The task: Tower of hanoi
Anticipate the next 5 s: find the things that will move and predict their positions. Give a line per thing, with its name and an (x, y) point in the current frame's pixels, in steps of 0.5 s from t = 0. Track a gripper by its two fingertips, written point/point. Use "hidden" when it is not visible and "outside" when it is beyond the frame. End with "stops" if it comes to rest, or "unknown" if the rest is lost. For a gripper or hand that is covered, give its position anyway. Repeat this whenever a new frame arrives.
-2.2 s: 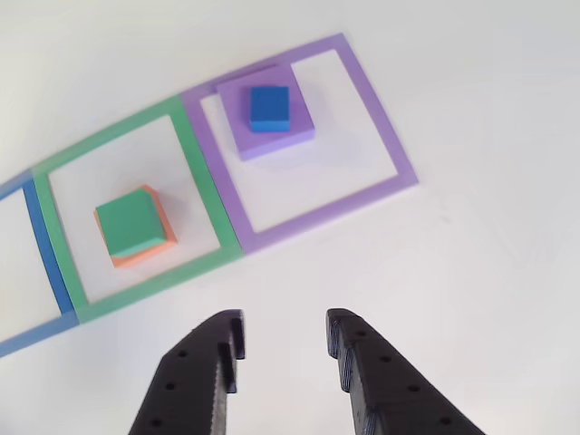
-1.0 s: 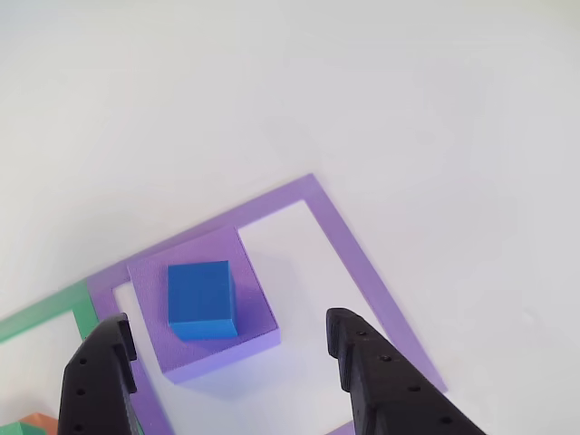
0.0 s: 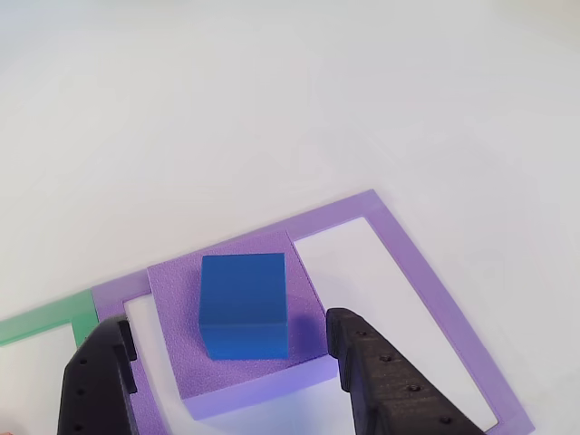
small blue cube: (243, 306) (263, 351) (285, 363) (282, 333) (280, 302) stops
large purple block: (243, 324) (256, 364) (276, 375) (292, 347) (307, 319) (320, 319) (328, 346) (355, 365) (398, 176) (445, 183) (489, 261)
black robot gripper: (123, 315)/(332, 310) (123, 315)/(332, 310) (179, 311)/(332, 310) (192, 310)/(333, 309) (206, 310)/(333, 309) (227, 310)/(336, 309) stops

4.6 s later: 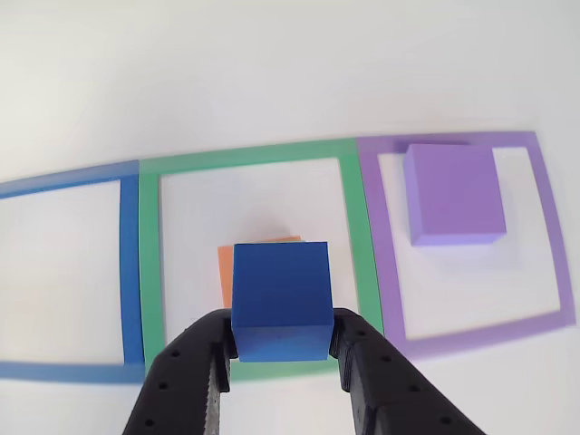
small blue cube: (282, 302) (282, 302) (282, 302) (282, 302) (282, 302) (280, 308) (271, 348) (261, 396) hidden (108, 358) hidden
large purple block: (455, 194) (498, 277) (499, 277) (500, 270) (508, 264) (513, 266) (504, 290) (454, 307) (354, 270) (252, 247) (187, 318)
black robot gripper: (227, 310)/(336, 309) (227, 310)/(336, 309) (227, 310)/(336, 309) (227, 310)/(336, 309) (227, 310)/(336, 309) (207, 310)/(334, 309) (152, 313)/(332, 310) (179, 315)/(332, 310) (257, 312)/(332, 310) (202, 313)/(332, 310) (79, 325)/(332, 310)

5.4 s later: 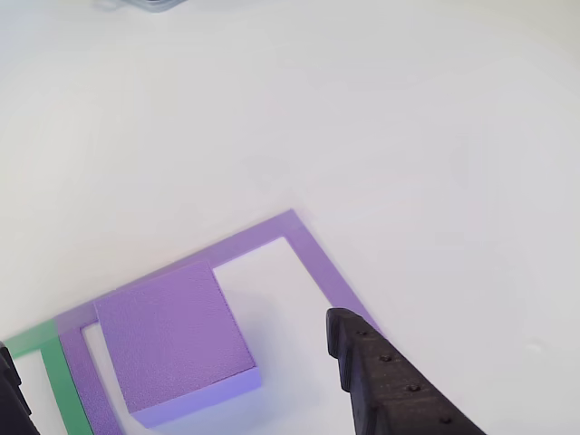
large purple block: (177, 343) (182, 343) (179, 309) (198, 319) (214, 342) (218, 339) (218, 339) (229, 321) stops
black robot gripper: (1, 343)/(332, 310) (0, 345)/(332, 310) (0, 345)/(332, 310) (2, 344)/(332, 310) (19, 338)/(332, 310) (52, 328)/(332, 310) (80, 321)/(332, 310) (118, 314)/(333, 309) stops

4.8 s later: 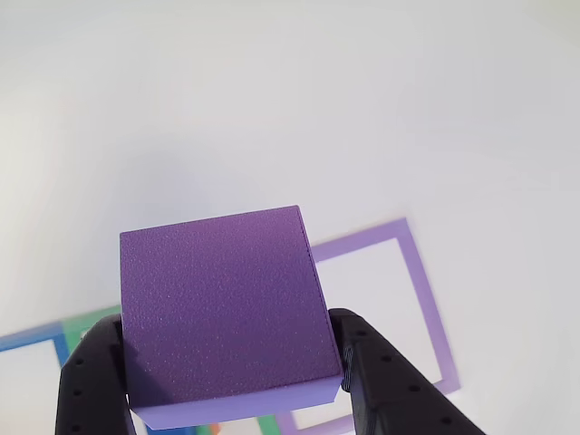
small blue cube: (169, 417) hidden (423, 347) (485, 352) hidden hidden hidden hidden hidden (360, 214) (290, 216)
large purple block: (228, 317) (228, 317) (228, 317) (228, 317) (228, 317) (228, 317) (228, 317) (230, 333) (239, 399) (171, 251) (89, 221)
black robot gripper: (120, 314)/(333, 309) (120, 314)/(333, 309) (120, 314)/(333, 309) (120, 314)/(333, 309) (120, 314)/(333, 309) (120, 314)/(333, 309) (120, 314)/(333, 309) (82, 321)/(332, 310) (132, 314)/(332, 310) (244, 314)/(332, 310) (225, 312)/(332, 310)

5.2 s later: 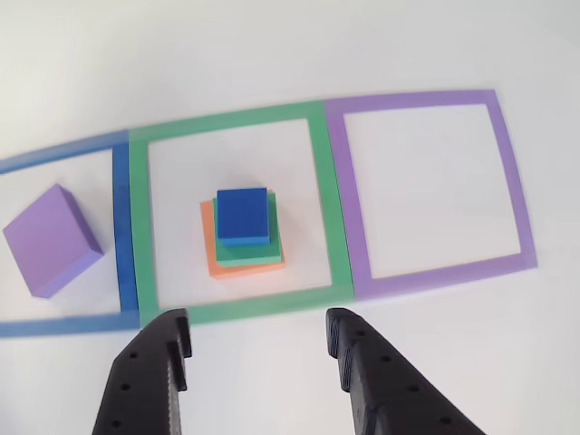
small blue cube: (243, 217) (223, 295) (213, 333) (229, 348) (250, 344) (262, 338) (279, 328) stops
large purple block: (53, 240) (7, 321) (2, 361) (0, 372) (0, 364) (0, 357) (0, 345) (14, 368) (85, 307) (169, 223) (237, 235)
black robot gripper: (182, 310)/(332, 310) (125, 314)/(332, 310) (117, 315)/(332, 310) (113, 315)/(332, 310) (145, 314)/(332, 310) (198, 311)/(332, 310) (225, 310)/(335, 309) stops

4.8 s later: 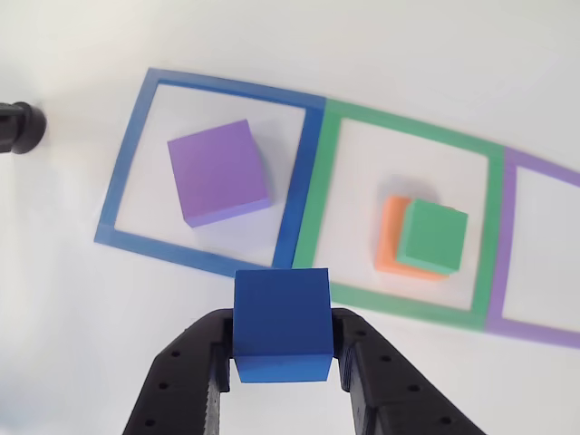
small blue cube: (283, 325) (283, 325) (283, 325) (283, 325) (282, 330) (259, 386) (174, 326) (110, 203) hidden hidden hidden
large purple block: (219, 173) (265, 329) (270, 357) (271, 362) (272, 356) (256, 394) (179, 329) (119, 208) (39, 247) (0, 337) hidden
black robot gripper: (229, 310)/(335, 309) (229, 310)/(335, 309) (229, 310)/(335, 309) (229, 310)/(335, 309) (182, 311)/(334, 309) (128, 314)/(332, 310) (250, 314)/(332, 310) (236, 311)/(332, 310) (113, 321)/(332, 310) (44, 329)/(332, 310) (54, 327)/(332, 310)

